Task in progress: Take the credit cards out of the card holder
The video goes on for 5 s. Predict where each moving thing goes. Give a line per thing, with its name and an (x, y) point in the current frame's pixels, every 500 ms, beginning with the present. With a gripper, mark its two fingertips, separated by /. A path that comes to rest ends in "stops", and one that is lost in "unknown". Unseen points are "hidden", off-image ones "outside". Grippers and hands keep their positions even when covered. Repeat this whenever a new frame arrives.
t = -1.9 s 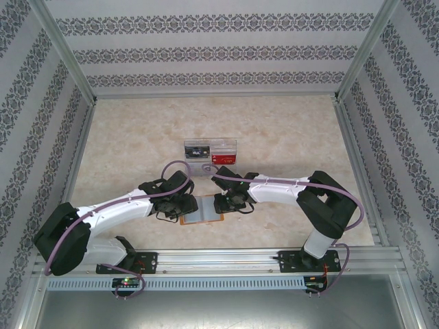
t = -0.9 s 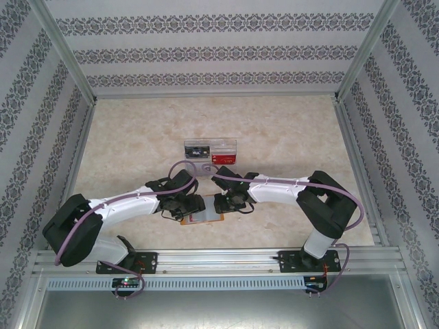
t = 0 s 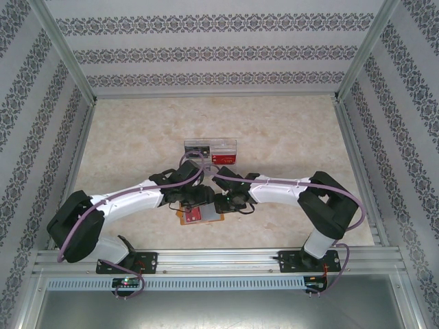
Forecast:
red credit card: (192, 210) (192, 210) (192, 210) (192, 210) (193, 210) (194, 210) (196, 209) (198, 209) (197, 209) (203, 208) (215, 202)
robot's left gripper: (203, 203)/(213, 200) (198, 199)/(205, 197) (184, 206)/(187, 205) (186, 211)/(188, 210) (186, 213)/(189, 212) (187, 213)/(188, 212) (187, 212)/(187, 212) (186, 212)/(186, 212) (186, 212)/(186, 212) (186, 212)/(186, 212) (185, 206)/(186, 205)
robot's right gripper: (219, 209)/(224, 209) (221, 200)/(226, 200) (204, 199)/(207, 199) (200, 203)/(203, 204) (199, 207)/(202, 207) (200, 208)/(200, 208) (202, 208)/(202, 208) (205, 207)/(206, 207) (202, 207)/(205, 207) (209, 204)/(209, 204) (218, 199)/(219, 199)

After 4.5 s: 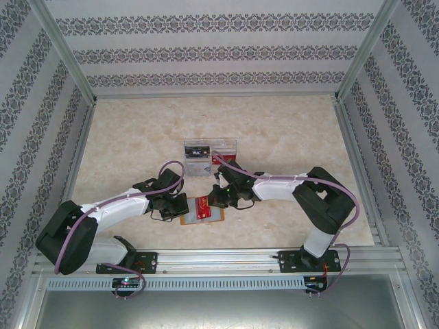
red credit card: (203, 208) (215, 202) (222, 171) hidden hidden hidden hidden hidden hidden hidden hidden
robot's left gripper: (186, 212)/(186, 212) (185, 206)/(186, 205) (173, 197)/(195, 190) (164, 189)/(187, 185) (158, 188)/(182, 183) (157, 188)/(180, 182) stops
robot's right gripper: (209, 204)/(209, 204) (218, 199)/(219, 199) (224, 173)/(225, 172) (226, 158)/(226, 158) (220, 160)/(221, 159) (222, 156)/(222, 156) (222, 158)/(222, 157) (224, 157)/(224, 157) (224, 156)/(224, 156) (223, 160)/(222, 154) (227, 148)/(228, 141)

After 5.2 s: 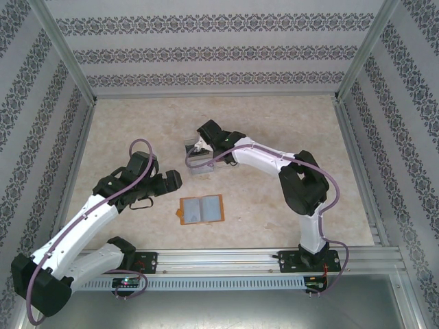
robot's left gripper: (154, 188)/(177, 181) (157, 191)/(180, 184) (165, 195)/(186, 189) (173, 203)/(189, 195) (184, 209)/(198, 203) (184, 209)/(198, 203) (182, 212)/(195, 206) (186, 212)/(199, 207) (183, 210)/(196, 205) (182, 213)/(195, 208) (186, 213)/(200, 208)
robot's right gripper: (226, 146)/(228, 138) (223, 150)/(229, 141) (231, 161)/(232, 161) (232, 197)/(233, 197) (225, 207)/(225, 207) stops

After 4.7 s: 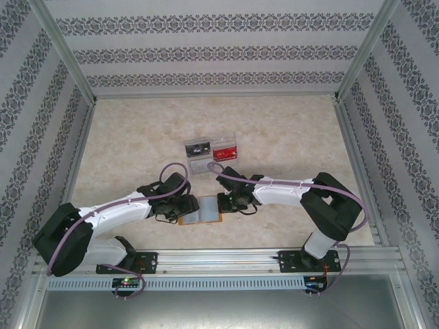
white credit card: (190, 210) (190, 210) (190, 210) (190, 210) (190, 210) (191, 210) (191, 210) (192, 210) (194, 210) (196, 210) (203, 207)
robot's left gripper: (182, 214)/(195, 208) (188, 213)/(202, 208) (196, 207)/(208, 204) (199, 202)/(207, 200) (182, 211)/(182, 211) (183, 215)/(184, 215) stops
robot's right gripper: (222, 209)/(222, 209) (222, 209)/(222, 209) (222, 209)/(222, 209) (221, 202)/(222, 202) (203, 202)/(205, 202) (197, 207)/(200, 207) (197, 210)/(200, 210) (197, 210)/(198, 210) (201, 208)/(203, 209) (200, 209)/(200, 209) (210, 205)/(211, 205)

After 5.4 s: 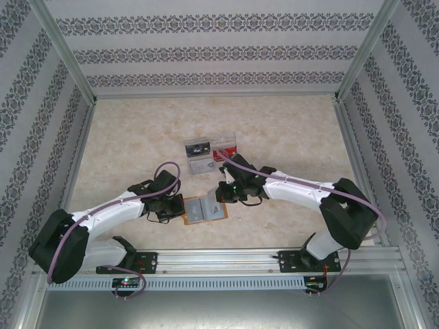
white credit card: (215, 202) (220, 175) hidden hidden hidden hidden hidden (201, 165) stops
robot's left gripper: (182, 213)/(183, 213) (174, 202)/(190, 197) (154, 199)/(177, 191) (143, 200)/(167, 190) (140, 200)/(164, 189) (140, 200)/(164, 189) (141, 200)/(164, 189) (148, 201)/(169, 191) (164, 201)/(177, 193) (179, 206)/(191, 200) (183, 209)/(194, 204)
robot's right gripper: (218, 199)/(218, 199) (222, 175)/(222, 175) (212, 165)/(212, 165) (203, 165)/(203, 164) (202, 165)/(202, 165) (202, 166)/(201, 164) (203, 164)/(203, 159) (202, 154)/(205, 148) (220, 185)/(225, 182) (225, 205)/(230, 204) (218, 209)/(223, 208)

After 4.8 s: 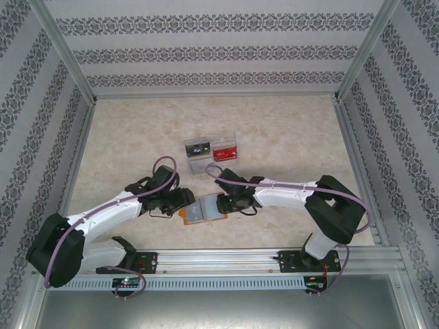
robot's left gripper: (182, 207)/(193, 202) (183, 209)/(193, 204) (181, 211)/(191, 207) (185, 211)/(195, 207) (195, 203)/(204, 199) (206, 198)/(213, 195) (185, 202)/(187, 201) (182, 212)/(182, 212) stops
robot's right gripper: (221, 207)/(226, 207) (217, 210)/(221, 210) (217, 210)/(221, 210) (217, 210)/(221, 210) (217, 210)/(222, 210) (218, 205)/(224, 204) (208, 201)/(211, 201) (197, 205)/(200, 205) (196, 210)/(200, 210) stops

